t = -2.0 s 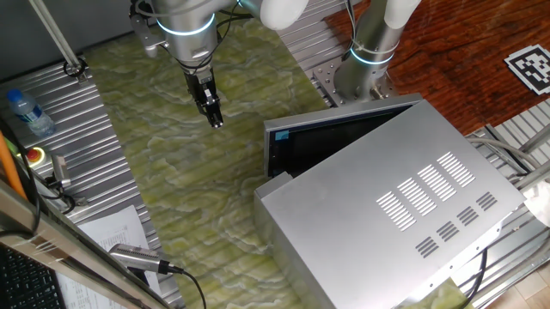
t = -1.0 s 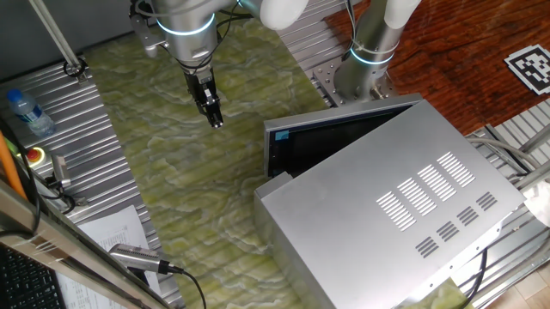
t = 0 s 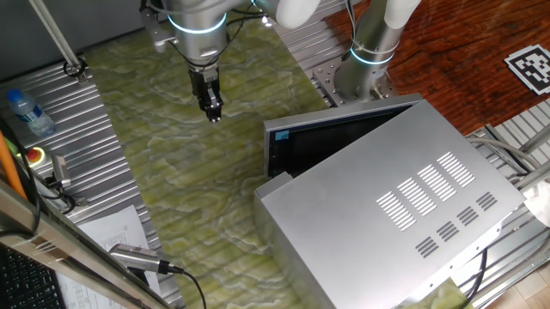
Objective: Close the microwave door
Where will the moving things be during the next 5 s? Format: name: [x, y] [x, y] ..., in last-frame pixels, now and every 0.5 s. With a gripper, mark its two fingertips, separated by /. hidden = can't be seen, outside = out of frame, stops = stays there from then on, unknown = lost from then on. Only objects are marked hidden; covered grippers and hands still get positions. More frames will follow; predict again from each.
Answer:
gripper: [211, 119]/[204, 105] [214, 110]/[214, 110] [213, 111]/[213, 111] [213, 110]/[213, 110] [214, 110]/[214, 110] [214, 110]/[214, 110] [220, 108]/[220, 108] [220, 108]/[220, 108] [229, 106]/[229, 106] stops

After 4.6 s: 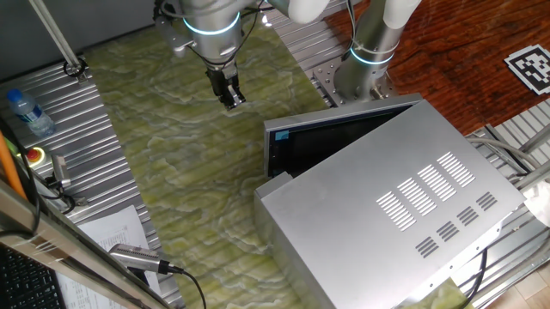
gripper: [229, 106]/[229, 106] [235, 109]/[235, 109] [250, 110]/[250, 110] [254, 110]/[254, 110] [253, 111]/[253, 111] [256, 111]/[256, 111] [262, 118]/[262, 118] [268, 128]/[268, 128] [274, 136]/[274, 136] [278, 137]/[278, 137] [283, 140]/[283, 140]

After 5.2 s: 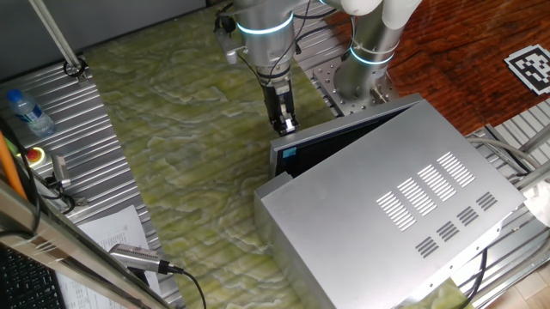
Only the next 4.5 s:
silver microwave door: [339, 147] [340, 148] [341, 149] [341, 150] [345, 157] [347, 160] stops
gripper: [285, 140]/[285, 140] [285, 140]/[285, 140] [285, 139]/[285, 139] [280, 142]/[280, 142] [278, 158]/[278, 158] [287, 160]/[287, 160] [294, 164]/[294, 164] [289, 157]/[289, 157] [277, 144]/[277, 144] [263, 129]/[263, 129]

